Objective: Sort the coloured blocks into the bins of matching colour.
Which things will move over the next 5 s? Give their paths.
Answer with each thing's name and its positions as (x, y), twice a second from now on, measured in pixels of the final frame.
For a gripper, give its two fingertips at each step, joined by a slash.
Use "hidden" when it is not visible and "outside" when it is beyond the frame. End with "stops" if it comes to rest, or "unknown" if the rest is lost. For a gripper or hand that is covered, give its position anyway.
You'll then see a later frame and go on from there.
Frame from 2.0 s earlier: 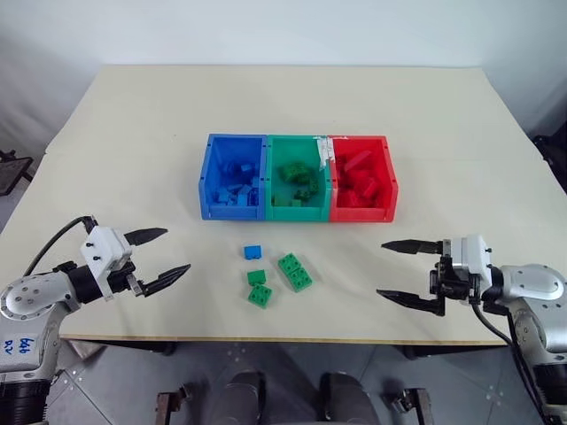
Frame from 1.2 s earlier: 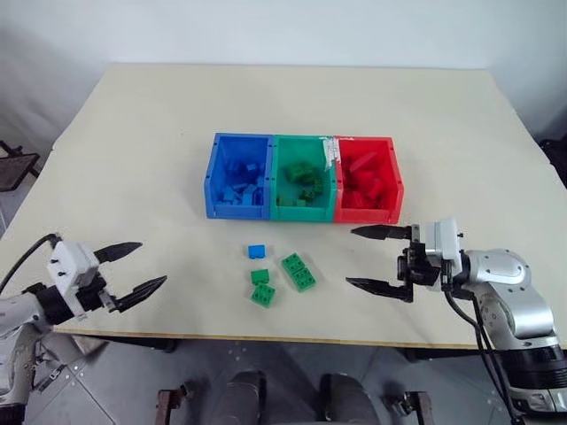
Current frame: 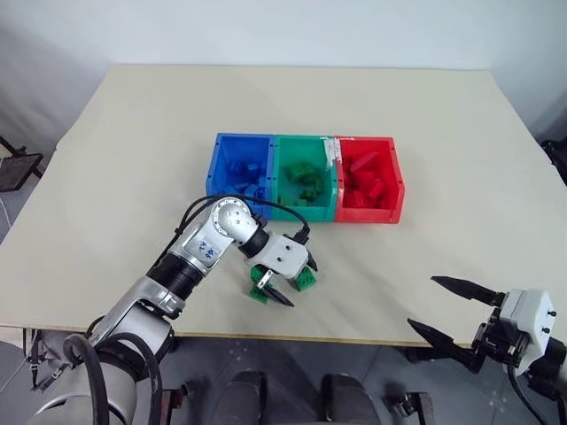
green square block: (303, 279) (310, 280) (316, 207) (317, 167) (305, 194) (317, 196) (311, 195) stops
green square block: (294, 264) hidden (292, 266) (290, 266) (285, 267) (294, 265) (289, 266) (290, 265) (291, 241) (289, 206) (287, 186)
left gripper: (317, 271)/(294, 306) (321, 273)/(308, 293) (322, 195)/(322, 220) (318, 155)/(330, 177) (232, 176)/(249, 215) (164, 231)/(185, 267) (265, 234)/(277, 273) (291, 249)/(297, 278) (291, 221)/(302, 245) (291, 171)/(309, 199) (269, 154)/(289, 189)
right gripper: (431, 278)/(408, 320) (422, 270)/(399, 311) (425, 241)/(392, 276) (440, 215)/(400, 245) (405, 228)/(378, 267) (381, 236)/(369, 281) (413, 255)/(394, 296) (420, 262)/(395, 302) (423, 251)/(394, 288) (428, 232)/(393, 265) (414, 222)/(382, 256)

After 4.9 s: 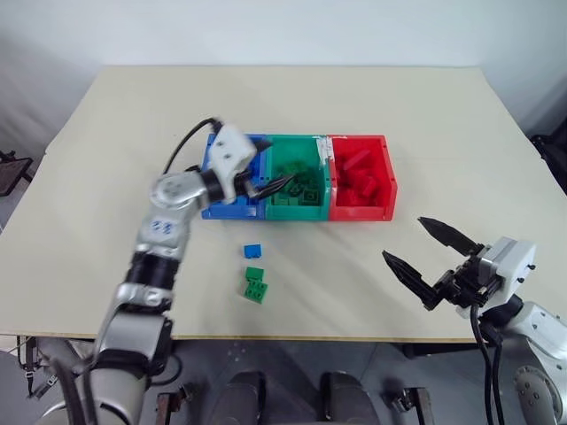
green square block: (255, 291) (258, 290) (261, 290) (260, 290) (261, 290) (262, 287) (267, 233) (306, 166) (298, 181) (296, 190) (297, 190)
left gripper: (273, 143)/(295, 175) (255, 202)/(266, 243) (237, 261)/(237, 310) (275, 271)/(258, 313) (279, 278)/(263, 310) (277, 282)/(268, 303) (274, 222)/(273, 245) (313, 154)/(321, 174) (304, 144)/(320, 178) (207, 200)/(225, 238) (189, 236)/(203, 274)
right gripper: (417, 219)/(383, 251) (400, 236)/(377, 273) (383, 252)/(372, 295) (391, 263)/(376, 306) (394, 265)/(377, 307) (396, 261)/(377, 302) (406, 257)/(385, 295) (430, 240)/(398, 273) (429, 231)/(393, 263) (393, 228)/(374, 270) (375, 239)/(367, 283)

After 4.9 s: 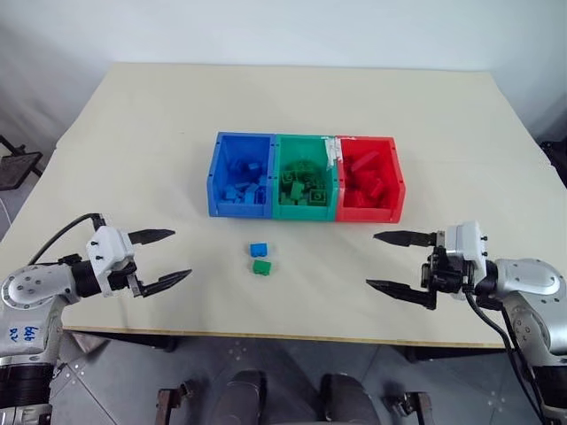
small green block: (261, 267) (260, 267) (260, 267) (259, 267) (266, 262) (297, 200) (308, 182) (308, 199) stops
left gripper: (175, 232)/(192, 270) (241, 254)/(245, 288) (272, 259)/(271, 285) (269, 259)/(267, 281) (268, 254)/(271, 272) (297, 192)/(305, 207) (288, 162)/(302, 188) (221, 195)/(239, 230) (206, 226)/(221, 265) (250, 235)/(257, 267) (251, 235)/(256, 254)
right gripper: (373, 236)/(366, 281) (383, 251)/(372, 295) (388, 263)/(374, 304) (389, 267)/(374, 308) (388, 266)/(373, 308) (416, 239)/(387, 273) (426, 224)/(390, 254) (393, 237)/(372, 275) (370, 249)/(361, 294) (393, 257)/(380, 301) (407, 255)/(389, 297)

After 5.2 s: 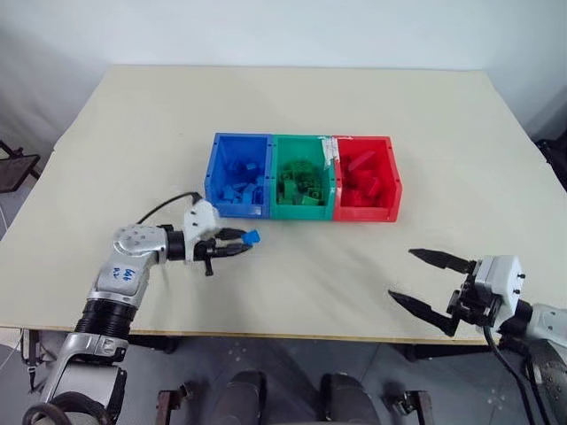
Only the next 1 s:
small blue block: (251, 237) (245, 158) (241, 178)
left gripper: (247, 233)/(252, 246) (237, 154)/(252, 166) (198, 182)/(217, 217)
right gripper: (408, 251)/(388, 291) (417, 213)/(386, 246) (408, 222)/(384, 259)

